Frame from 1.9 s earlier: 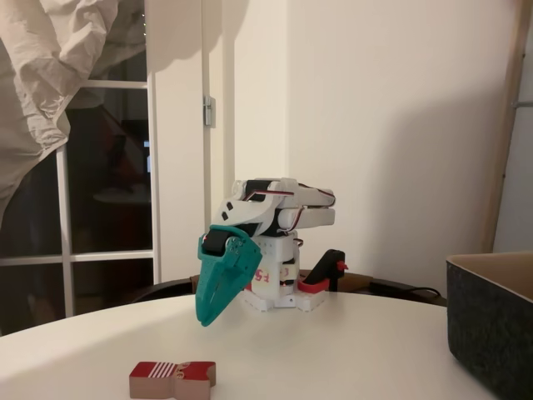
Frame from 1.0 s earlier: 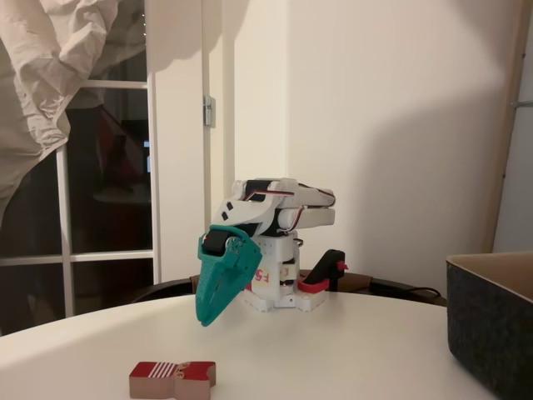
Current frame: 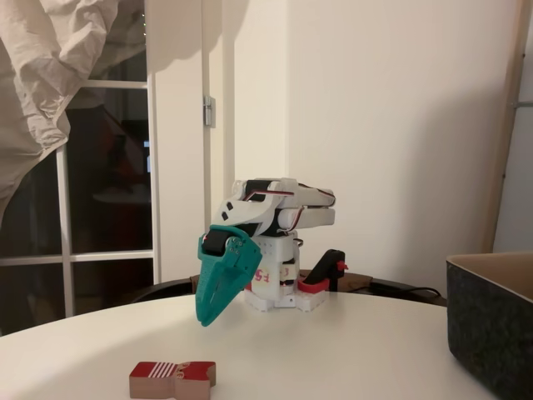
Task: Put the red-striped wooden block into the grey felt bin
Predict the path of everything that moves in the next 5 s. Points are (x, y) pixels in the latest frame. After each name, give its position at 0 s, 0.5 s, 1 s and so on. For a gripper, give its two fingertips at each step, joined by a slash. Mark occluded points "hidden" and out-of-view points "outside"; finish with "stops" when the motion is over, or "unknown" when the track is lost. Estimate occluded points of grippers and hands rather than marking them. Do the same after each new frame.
gripper: (170, 275)/(170, 275) (170, 275)/(170, 275) (170, 275)/(170, 275) (170, 275)/(170, 275) (169, 268)/(169, 268) (162, 194)/(162, 194) (184, 117)/(184, 117) (195, 224)/(201, 212) (168, 289)/(169, 281) (155, 313)/(147, 312) (148, 342)/(135, 352)

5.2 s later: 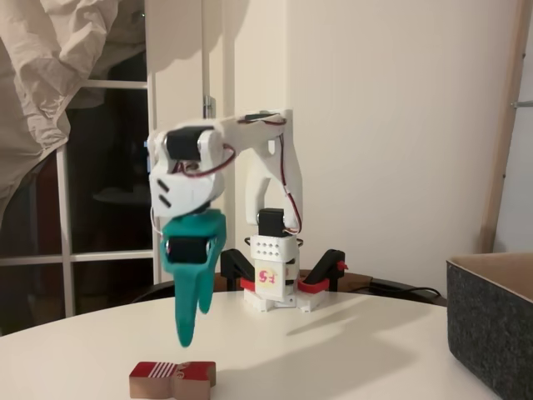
red-striped wooden block: (172, 380) (172, 380) (172, 380) (172, 381) (172, 383) (147, 359) (122, 335) (102, 295) (114, 213) (219, 124) (333, 88)
gripper: (152, 358)/(139, 373) (139, 376)/(123, 394) (128, 394)/outside outside outside outside (63, 392)/(56, 395) (20, 274)/(17, 264) (51, 147)/(56, 129) outside outside

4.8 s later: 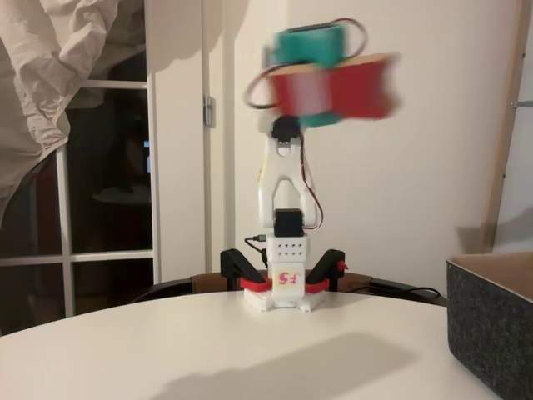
gripper: outside outside outside outside outside outside (112, 187)/(115, 172) (141, 170)/(145, 159) (155, 257)/(155, 255) (159, 267)/(159, 267) (159, 265)/(159, 265)

